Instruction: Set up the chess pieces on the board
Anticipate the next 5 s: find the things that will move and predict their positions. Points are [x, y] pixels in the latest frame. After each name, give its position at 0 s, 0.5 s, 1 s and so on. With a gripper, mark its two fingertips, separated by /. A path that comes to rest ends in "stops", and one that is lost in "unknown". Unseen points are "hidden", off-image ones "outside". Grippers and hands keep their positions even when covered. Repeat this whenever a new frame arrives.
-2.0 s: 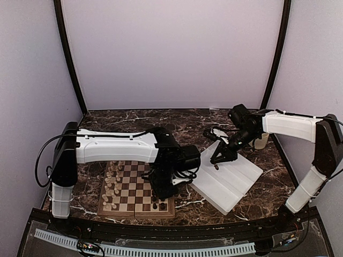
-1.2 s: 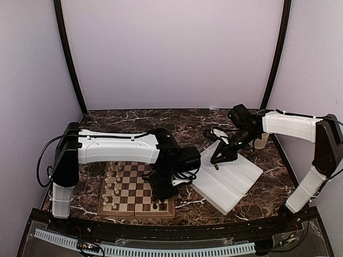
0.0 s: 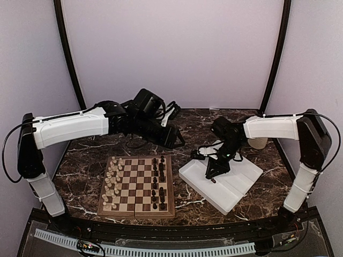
dark chess piece: [213, 180] [212, 184] [210, 183] [213, 182] [214, 183] [208, 170] [200, 154] [200, 153] [201, 150] [203, 139] [203, 118]
robot's left gripper: [175, 142]/[185, 145] [179, 138]/[189, 141] [180, 139]/[190, 141] [180, 141]/[189, 143] [179, 143]/[189, 145] [177, 149]/[186, 151] [192, 147]/[199, 149] [197, 150]/[202, 151] [197, 151]/[200, 151] [197, 137]/[199, 137] [198, 117]/[199, 117]
robot's right gripper: [208, 177]/[207, 175] [206, 183]/[206, 176] [212, 185]/[213, 179] [215, 187]/[216, 180] [218, 185]/[218, 182] [215, 176]/[215, 173] [204, 158]/[205, 155] [203, 156]/[203, 154] [203, 155]/[203, 153] [214, 121]/[216, 116] [209, 119]/[207, 119]

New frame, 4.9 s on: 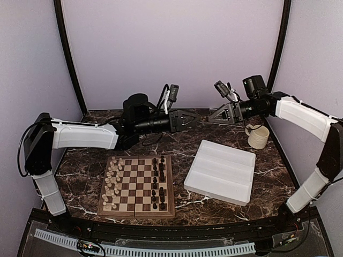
dark chess piece: [203, 118] [203, 117] [203, 119] [203, 118] [192, 123] [184, 138] hidden [164, 182] [165, 184] stops
robot's left gripper: [198, 118]/[199, 118] [198, 117]/[200, 117] [199, 120]/[201, 120] [199, 118]/[200, 118] [189, 122]/[196, 123] [121, 108]/[138, 107] [105, 120]/[124, 119] [104, 122]/[123, 121] [104, 123]/[122, 121] [105, 124]/[123, 123] [105, 126]/[124, 125]
robot's right gripper: [209, 119]/[207, 120] [208, 117]/[206, 118] [206, 118]/[204, 119] [205, 119]/[204, 120] [199, 117]/[199, 117] [178, 152]/[178, 150] [169, 176]/[168, 174] [167, 182]/[167, 179] [167, 183]/[167, 181] stops

